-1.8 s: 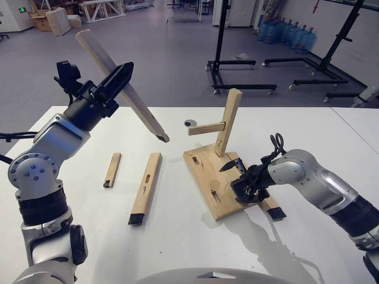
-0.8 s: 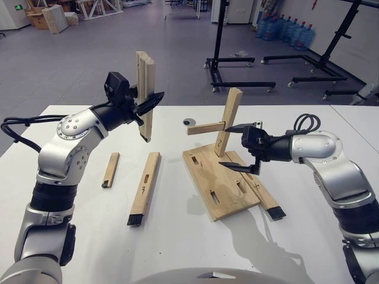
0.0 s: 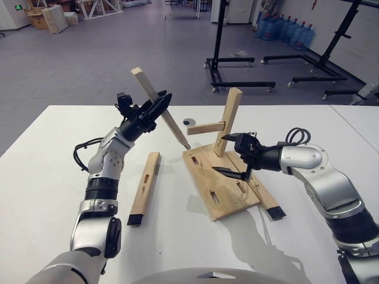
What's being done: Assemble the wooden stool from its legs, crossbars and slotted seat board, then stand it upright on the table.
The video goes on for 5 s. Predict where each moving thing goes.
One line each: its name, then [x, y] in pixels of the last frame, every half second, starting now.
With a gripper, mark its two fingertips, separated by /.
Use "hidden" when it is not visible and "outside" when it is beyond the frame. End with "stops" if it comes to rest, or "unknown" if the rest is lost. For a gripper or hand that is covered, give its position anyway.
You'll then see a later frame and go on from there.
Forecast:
wooden stool leg: [160, 108] [172, 121] [174, 124] [177, 128] [179, 130] [175, 130] [176, 130] [175, 130] [177, 130] [180, 130] [182, 130]
left gripper: [166, 91]/[172, 93] [176, 105]/[181, 106] [179, 108]/[184, 111] [182, 112]/[188, 116] [184, 115]/[190, 120] [180, 116]/[186, 120] [182, 116]/[188, 121] [182, 117]/[187, 122] [184, 118]/[190, 123] [188, 118]/[194, 124] [191, 119]/[196, 124]
right gripper: [221, 138]/[211, 167] [214, 142]/[205, 172] [214, 142]/[205, 172] [214, 142]/[205, 172] [214, 142]/[205, 172] [212, 142]/[205, 172] [212, 143]/[204, 172] [212, 143]/[204, 172] [216, 127]/[205, 157] [221, 108]/[207, 138] [223, 63]/[200, 96]

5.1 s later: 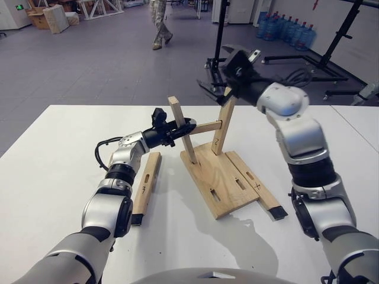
wooden stool leg: [182, 130] [185, 130] [185, 133] [188, 133] [190, 131] [188, 133] [184, 134] stops
short wooden crossbar: [111, 170] [111, 170] [111, 170] [111, 170] [111, 170] [111, 170] [111, 170] [111, 170] [111, 170] [107, 160] [117, 75]
left gripper: [191, 119]/[197, 124] [193, 120]/[198, 125] [193, 122]/[199, 129] [196, 123]/[203, 130] [198, 122]/[204, 129] [195, 135]/[205, 148] [142, 131]/[159, 141] [115, 160]/[134, 163] [100, 176]/[116, 176] [100, 164]/[110, 163] [109, 82]/[122, 83]
right gripper: [222, 46]/[197, 80] [211, 63]/[195, 95] [208, 92]/[195, 118] [217, 96]/[199, 120] [214, 90]/[198, 117] [212, 93]/[196, 118] [208, 95]/[187, 117] [226, 66]/[212, 73] [237, 51]/[229, 49] [241, 52]/[232, 51] [252, 27]/[248, 19]

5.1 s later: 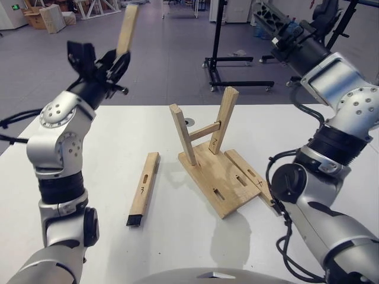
short wooden crossbar: [125, 41] [191, 46] [198, 62] [198, 61] [204, 69] [228, 104] [253, 140] [268, 159] [266, 154] [263, 154] [262, 155]
left gripper: [116, 49]/[129, 51] [179, 56]/[191, 61] [187, 69]/[198, 76] [186, 68]/[198, 75] [181, 69]/[192, 76] [146, 78]/[155, 81] [112, 87]/[118, 86] [93, 94]/[99, 91] [95, 95]/[102, 91] [98, 96]/[106, 92] [101, 98]/[111, 93]
right gripper: [256, 15]/[254, 2] [202, 51]/[192, 23] [200, 43]/[193, 16] [197, 40]/[194, 30] [205, 50]/[202, 45] [227, 87]/[224, 83] [249, 123]/[246, 122] [263, 143]/[260, 143] [264, 138]/[261, 138] [261, 138]/[258, 137] [260, 139]/[256, 138]

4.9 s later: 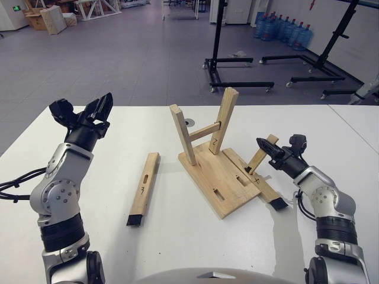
left gripper: [100, 98]/[111, 92] [102, 99]/[114, 93] [103, 99]/[116, 94] [104, 99]/[117, 94] [105, 99]/[118, 95] [106, 99]/[119, 95] [107, 99]/[121, 96] [109, 105]/[124, 101] [111, 129]/[128, 126] [112, 138]/[131, 136] [114, 138]/[134, 136]
right gripper: [260, 139]/[256, 138] [259, 139]/[256, 138] [259, 139]/[255, 139] [263, 124]/[257, 126] [268, 105]/[260, 109] [274, 87]/[262, 92] [262, 101]/[251, 105] [255, 126]/[244, 129] [279, 162]/[267, 169] [283, 179]/[270, 188] [272, 183]/[260, 194]

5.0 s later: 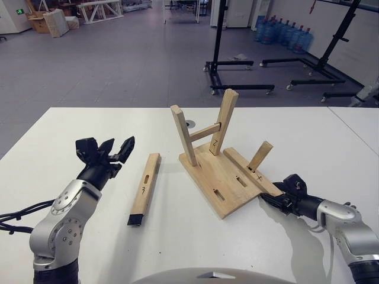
wooden stool leg: [184, 135] [184, 135] [184, 134] [184, 134] [184, 134] [184, 134] [184, 134] [184, 134] [183, 134] [179, 128] [179, 128]
slotted wooden seat board: [219, 178] [219, 178] [219, 178] [219, 178] [219, 178] [219, 178] [219, 178] [219, 178] [219, 178] [211, 182] [211, 182]
short wooden crossbar: [260, 157] [265, 124] [272, 75] [256, 70] [243, 77] [239, 78] [230, 86] [215, 103] [204, 117] [206, 125] [215, 141]
wooden leg marked 4: [256, 177] [242, 145] [219, 97] [197, 90] [185, 95] [181, 95] [179, 102] [177, 116] [174, 130] [174, 136] [184, 149]
left gripper: [114, 138]/[134, 136] [137, 125]/[150, 126] [171, 106]/[174, 112] [187, 82]/[184, 83] [194, 70]/[192, 64] [195, 67]/[193, 60] [189, 71]/[190, 66] [181, 83]/[187, 82] [177, 102]/[184, 103] [179, 109]/[187, 112] [191, 124]/[199, 131]
right gripper: [272, 183]/[259, 194] [264, 164]/[253, 175] [253, 135]/[243, 146] [235, 134]/[225, 145] [223, 139]/[213, 149] [219, 139]/[210, 150] [230, 138]/[221, 151] [254, 139]/[247, 155] [263, 166]/[252, 186] [246, 170]/[238, 190] [251, 168]/[240, 186]

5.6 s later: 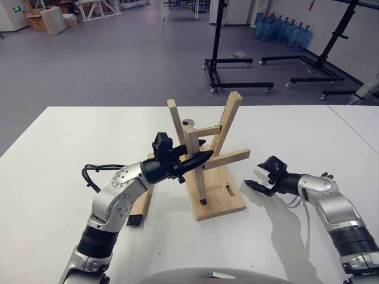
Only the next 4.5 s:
slotted wooden seat board: [211, 182] [209, 179] [209, 175] [207, 177] stops
short wooden crossbar: [225, 160] [227, 165] [230, 170] [226, 172] stops
wooden leg marked 4: [196, 164] [197, 166] [200, 171] [196, 174] [193, 174] stops
wooden leg marked 3: [144, 189] [144, 189] [144, 189] [144, 189] [144, 189] [144, 189] [140, 167] [128, 114] [117, 60] [214, 62]
left gripper: [205, 141]/[214, 151] [209, 149]/[216, 163] [213, 159]/[220, 175] [202, 167]/[211, 192] [160, 162]/[174, 182] [140, 178]/[159, 188] [129, 166]/[149, 169] [118, 120]/[138, 122] [107, 73]/[127, 76] [184, 96]/[198, 108]
right gripper: [257, 165]/[243, 180] [252, 166]/[239, 181] [248, 168]/[236, 184] [245, 169]/[234, 184] [251, 171]/[237, 185] [253, 171]/[238, 185] [257, 158]/[246, 170] [272, 125]/[267, 132] [286, 92]/[289, 95] [242, 38]/[259, 33]

